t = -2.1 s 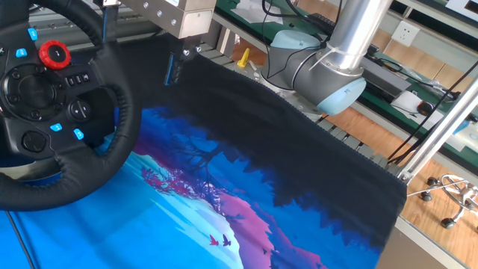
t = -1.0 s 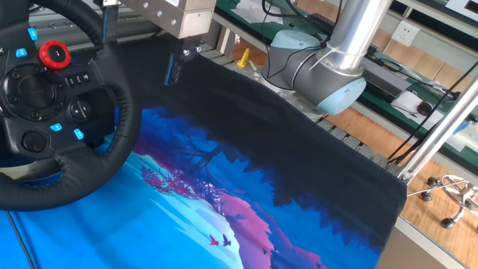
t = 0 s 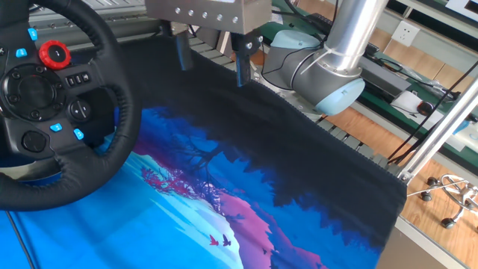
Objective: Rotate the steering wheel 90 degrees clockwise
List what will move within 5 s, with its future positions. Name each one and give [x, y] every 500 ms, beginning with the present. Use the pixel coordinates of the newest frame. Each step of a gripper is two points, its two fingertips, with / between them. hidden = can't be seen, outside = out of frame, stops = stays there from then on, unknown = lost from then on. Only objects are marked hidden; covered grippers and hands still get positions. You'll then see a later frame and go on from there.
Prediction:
robot gripper: [187, 69]/[243, 86] [202, 73]/[240, 82] [211, 73]/[228, 77] [207, 49]/[214, 50] [207, 57]/[214, 58] [209, 60]/[216, 61] [211, 47]/[217, 48] [215, 41]/[221, 42] [220, 46]/[226, 46] [213, 46]/[219, 47] [223, 37]/[229, 37]

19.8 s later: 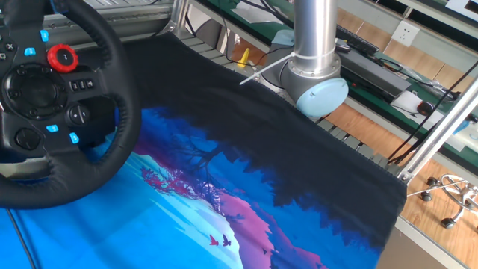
black gaming steering wheel: [36, 91] [41, 89] [45, 87] [49, 86] stops
robot gripper: [52, 11]/[58, 10] [65, 14]/[72, 12] [72, 15]/[79, 13] [78, 16]/[84, 13] [81, 16]/[88, 14] [87, 10]/[94, 7] [90, 8]/[97, 5] [83, 8]/[90, 5] [75, 11]/[81, 8] [47, 7]/[54, 5] [36, 10]/[43, 8]

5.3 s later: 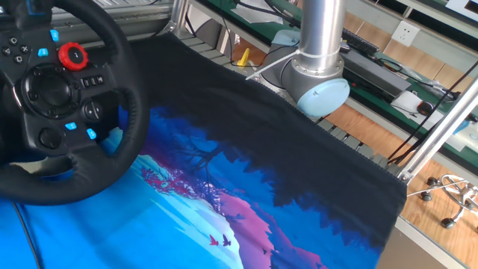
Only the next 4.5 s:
black gaming steering wheel: [50, 91] [46, 87] [50, 85] [53, 87] [57, 86] [61, 79] [61, 79] [63, 80] [66, 83] [69, 86]
robot gripper: [32, 13]/[40, 12] [38, 12]/[46, 10] [55, 14]/[62, 13] [67, 21]/[74, 19] [75, 23]/[82, 21] [77, 10]/[85, 8] [79, 6]/[87, 4] [74, 8]/[82, 6] [70, 8]/[77, 6] [65, 8]/[72, 5]

